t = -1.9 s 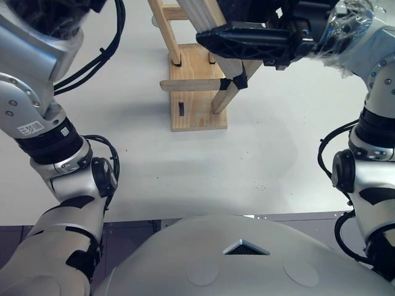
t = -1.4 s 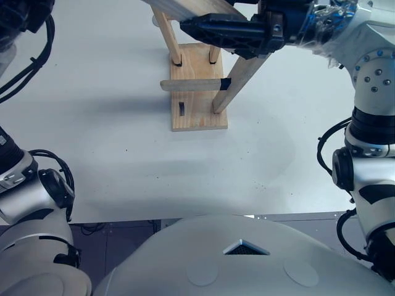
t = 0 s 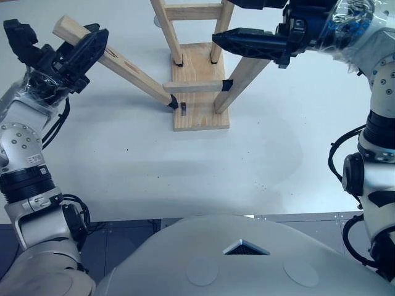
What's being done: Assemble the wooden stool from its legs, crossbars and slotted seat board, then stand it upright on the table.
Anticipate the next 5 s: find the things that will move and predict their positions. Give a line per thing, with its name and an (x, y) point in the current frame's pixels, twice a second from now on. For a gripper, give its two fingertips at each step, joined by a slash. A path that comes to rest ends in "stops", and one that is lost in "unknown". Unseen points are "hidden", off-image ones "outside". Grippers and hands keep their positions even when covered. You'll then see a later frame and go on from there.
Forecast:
wooden leg marked 9: (120, 66) (128, 67) (136, 69) (144, 70) (152, 72) (151, 72) (153, 72) (161, 69) (168, 67) (167, 68) (170, 71)
slotted wooden seat board: (199, 86) (199, 86) (199, 86) (199, 86) (199, 86) (199, 86) (199, 87) (207, 84) (212, 81) stops
plain wooden leg: (243, 78) (242, 78) (242, 78) (242, 78) (242, 78) (242, 79) (242, 79) (249, 77) (255, 75) (257, 76) (257, 78)
wooden leg marked 1: (165, 23) (165, 23) (165, 23) (166, 23) (169, 23) (169, 23) (171, 24) (182, 20) (188, 16) (185, 19) (184, 21)
plain wooden leg: (223, 22) (223, 22) (223, 22) (224, 22) (225, 22) (225, 23) (227, 24) (239, 23) (244, 21) stops
wooden crossbar with black tape: (198, 86) (198, 86) (197, 86) (197, 85) (197, 82) (196, 82) (198, 82) (203, 80) (210, 78) (210, 79) (212, 83)
plain wooden crossbar: (193, 12) (193, 12) (193, 12) (194, 12) (196, 12) (196, 12) (198, 13) (210, 11) (216, 7) (213, 8) (213, 10)
left gripper: (107, 30)/(99, 24) (122, 36)/(112, 26) (136, 42)/(125, 28) (151, 49)/(139, 30) (165, 57)/(154, 35) (164, 59)/(152, 37) (166, 59)/(155, 38) (176, 59)/(164, 37) (183, 57)/(171, 36) (183, 54)/(169, 34) (188, 59)/(173, 39)
right gripper: (212, 37)/(222, 0) (211, 40)/(220, 0) (209, 43)/(217, 0) (209, 45)/(215, 0) (208, 47)/(214, 2) (206, 51)/(213, 3) (207, 55)/(213, 5) (202, 52)/(209, 7) (233, 10)/(234, 1) (212, 41)/(219, 36) (194, 69)/(206, 62)

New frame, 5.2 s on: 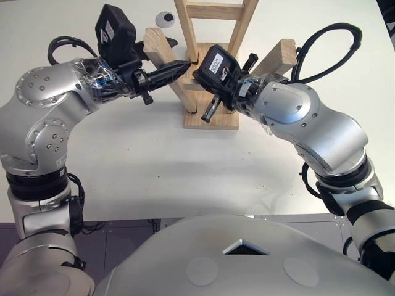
wooden leg marked 9: (173, 73) (185, 75) (182, 76) (181, 75) (166, 68) (167, 44) (167, 45) (163, 43) (168, 37) (172, 34) (173, 33)
slotted wooden seat board: (212, 85) (223, 86) (221, 87) (221, 87) (214, 91) (224, 97) (223, 97) (219, 98) (213, 104) (210, 106) (211, 106)
plain wooden leg: (258, 80) (273, 84) (270, 83) (270, 83) (246, 94) (208, 107) (212, 106) (199, 105) (172, 98) (156, 94) (156, 82)
wooden leg marked 1: (185, 22) (202, 21) (199, 22) (199, 22) (202, 22) (246, 22) (242, 22) (242, 26) (255, 35) (263, 40) (260, 39)
plain wooden leg: (243, 21) (260, 26) (257, 25) (257, 25) (259, 33) (296, 55) (295, 53) (288, 61) (275, 86) (268, 101) (267, 88)
wooden crossbar with black tape: (214, 86) (226, 89) (223, 89) (223, 89) (205, 90) (187, 77) (187, 76) (181, 75) (174, 70) (171, 66) (171, 60)
plain wooden crossbar: (214, 11) (233, 12) (228, 13) (228, 13) (232, 18) (267, 38) (266, 37) (262, 44) (260, 61) (259, 71) (258, 63)
left gripper: (191, 64)/(177, 42) (206, 68)/(193, 46) (189, 64)/(175, 40) (112, 28)/(108, 27) (158, 59)/(152, 54) (143, 22)/(136, 20) (154, 97)/(149, 94) (178, 135)/(174, 131) (167, 127)/(160, 118) (168, 119)/(157, 106) (182, 111)/(171, 101)
right gripper: (193, 74)/(204, 67) outside outside (359, 7)/(367, 9) (267, 88)/(273, 69) (210, 73)/(217, 68) outside (276, 78)/(280, 69) (261, 112)/(267, 99) (244, 131)/(254, 117) (239, 123)/(247, 112)

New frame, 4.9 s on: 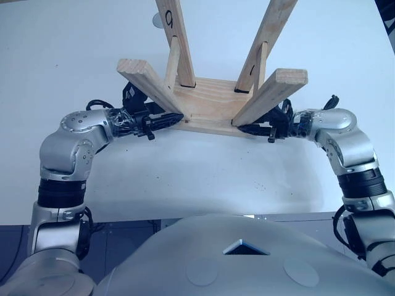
wooden leg marked 9: (173, 32) (172, 38) (181, 47) (188, 54) (188, 54) hidden hidden (169, 53) (167, 57) stops
slotted wooden seat board: (211, 105) (211, 108) (207, 99) (203, 92) (205, 88) (214, 64) (219, 28) (215, 4) (211, 2) stops
plain wooden leg: (156, 92) (160, 43) (168, 28) (175, 15) (175, 15) hidden hidden hidden hidden hidden hidden
wooden leg marked 1: (264, 39) (246, 41) (245, 53) (245, 63) (245, 63) hidden hidden (255, 50) (253, 52) stops
plain wooden leg: (268, 99) (263, 43) (261, 36) (259, 31) (259, 31) hidden hidden hidden (239, 15) stops
wooden crossbar with black tape: (172, 65) (168, 42) (176, 45) (183, 48) (183, 48) hidden hidden hidden hidden hidden hidden
plain wooden crossbar: (260, 69) (250, 41) hidden hidden hidden hidden hidden hidden hidden hidden hidden
left gripper: (184, 116)/(173, 105) (175, 92)/(164, 86) (145, 65)/(128, 58) (129, 53)/(108, 43) (160, 89)/(145, 67) (152, 64)/(142, 56) (138, 24)/(133, 27) (121, 0)/(116, 2) (71, 0)/(56, 0) (130, 75)/(118, 76) (131, 79)/(126, 80)
right gripper: (237, 128)/(246, 117) (246, 104)/(253, 94) (257, 90)/(266, 78) (262, 87)/(272, 72) (244, 117)/(257, 99) (258, 99)/(270, 86) (280, 44)/(286, 45) (286, 4)/(293, 6) (309, 0)/(324, 0) (296, 50)/(315, 51) (284, 62)/(291, 63)

